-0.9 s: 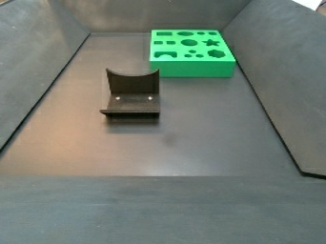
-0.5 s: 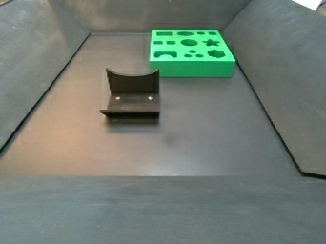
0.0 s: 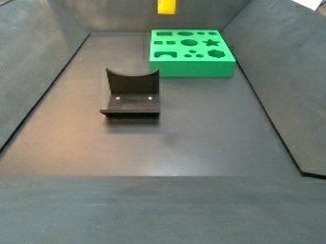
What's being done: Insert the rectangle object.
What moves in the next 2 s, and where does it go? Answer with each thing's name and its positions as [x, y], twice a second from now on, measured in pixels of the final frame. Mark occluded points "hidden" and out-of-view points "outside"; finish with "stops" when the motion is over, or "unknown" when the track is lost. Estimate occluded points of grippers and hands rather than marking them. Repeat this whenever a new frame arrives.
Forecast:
yellow rectangular block: [167, 7] [165, 12] [165, 14] [165, 17] [165, 19]

